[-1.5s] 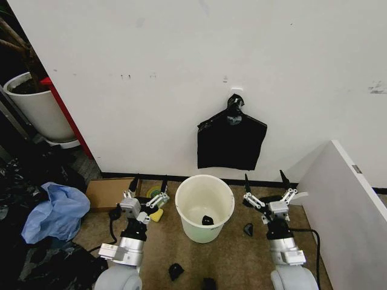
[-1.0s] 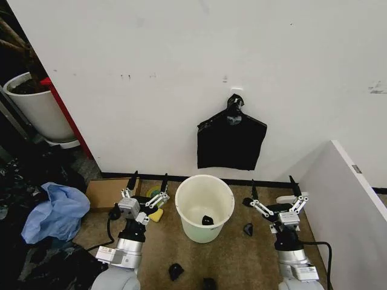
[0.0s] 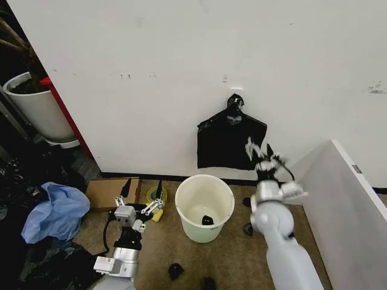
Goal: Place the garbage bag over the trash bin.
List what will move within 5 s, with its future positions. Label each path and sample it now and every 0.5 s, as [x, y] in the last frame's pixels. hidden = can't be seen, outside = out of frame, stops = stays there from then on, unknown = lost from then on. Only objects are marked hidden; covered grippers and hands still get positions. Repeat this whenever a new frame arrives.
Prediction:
black garbage bag: [232, 138] [232, 138] [232, 138] [232, 138] [232, 138] [230, 138] [229, 140] [230, 144] [230, 149] [231, 155] [233, 155]
robot's left gripper: [144, 186] [140, 187] [141, 190] [142, 192] [142, 192] [142, 191] [143, 188] [143, 186] [141, 181] [138, 176] [139, 176]
robot's right gripper: [260, 142] [241, 131] [237, 121] [236, 119] [236, 126] [233, 143] [229, 164] [233, 181] [235, 192] [230, 208] [235, 204]

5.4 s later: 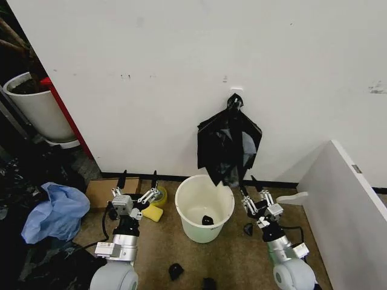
black garbage bag: [231, 153] [226, 149] [227, 149] [227, 149] [229, 149] [231, 149] [230, 147] [229, 146] [230, 146] [229, 146] [222, 147]
robot's left gripper: [139, 177] [140, 180] [139, 182] [139, 183] [139, 183] [149, 176] [166, 163] [196, 152] [205, 155] [197, 152] [184, 148]
robot's right gripper: [244, 185] [252, 179] [236, 167] [239, 163] [238, 162] [241, 158] [235, 157] [234, 157] [236, 157] [236, 157] [239, 161]

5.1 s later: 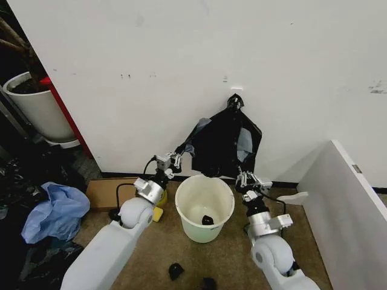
black garbage bag: [220, 147] [218, 158] [210, 168] [204, 178] [204, 184] [204, 187] [204, 185] [203, 185] [209, 195] [206, 198] [202, 206]
robot's left gripper: [182, 147] [179, 162] [168, 157] [166, 153] [167, 158] [175, 182] [174, 198] [176, 194] [186, 207] [182, 211] [165, 210]
robot's right gripper: [240, 163] [244, 186] [239, 178] [230, 173] [225, 176] [236, 186] [239, 192] [232, 193] [242, 198] [236, 205] [235, 222]

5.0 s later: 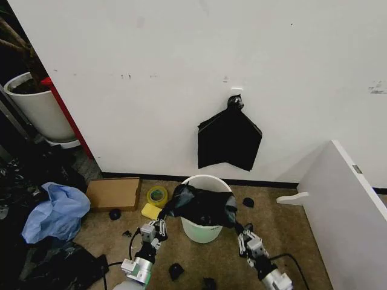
black garbage bag: [202, 206] [200, 209] [199, 212] [198, 213] [198, 214] [199, 215] [200, 216] [201, 216] [202, 215] [198, 212] [210, 214]
white plastic trash bin: [204, 208] [204, 208] [204, 208] [204, 208] [204, 208] [204, 208] [204, 208] [204, 208] [205, 207] [206, 205] [225, 211]
robot's left gripper: [165, 210] [164, 214] [165, 216] [163, 212] [158, 211] [161, 227] [157, 208] [143, 198] [138, 198] [136, 197] [141, 194]
robot's right gripper: [235, 222] [235, 243] [234, 238] [235, 234] [242, 245] [252, 206] [230, 185] [223, 181] [222, 184] [226, 188] [250, 205]

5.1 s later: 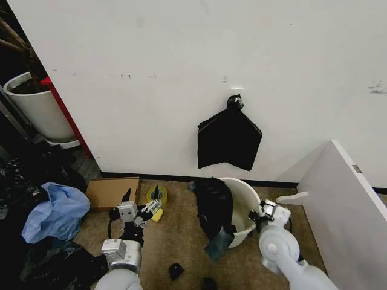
white plastic trash bin: [230, 212] [227, 219] stops
robot's left gripper: [142, 193] [142, 192] [141, 194] [126, 194] [128, 198] [133, 199] [147, 203] [161, 199] [189, 208] [198, 209] [198, 208]
robot's right gripper: [255, 210] [250, 226] [253, 222] [221, 198] [204, 212] [213, 205] [221, 203] [227, 206] [221, 208] stops

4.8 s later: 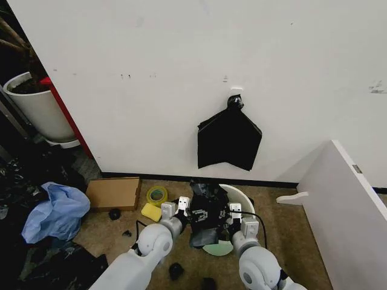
black garbage bag: [210, 213] [209, 211] [210, 214] [205, 213] [207, 204] [202, 192] [193, 184] [195, 176] [194, 168] [195, 161] [198, 157]
white plastic trash bin: [224, 219] [224, 218] [225, 220] [217, 227] [213, 230] [201, 209] [188, 193] [189, 184] [190, 175] [192, 168] [195, 164]
small black crumpled lump: hidden hidden hidden [219, 246] [216, 243] [206, 222] [193, 205] [196, 197] [199, 191] [203, 186] [206, 182]
robot's left gripper: [197, 208] [200, 210] [203, 213] [191, 213] [188, 210] [174, 192] [162, 177] [161, 169] [164, 166] [164, 163] [167, 160]
robot's right gripper: [221, 206] [220, 206] [220, 206] [221, 195] [231, 182] [238, 183] [235, 195] [229, 184] [244, 197] [238, 191] [210, 196]

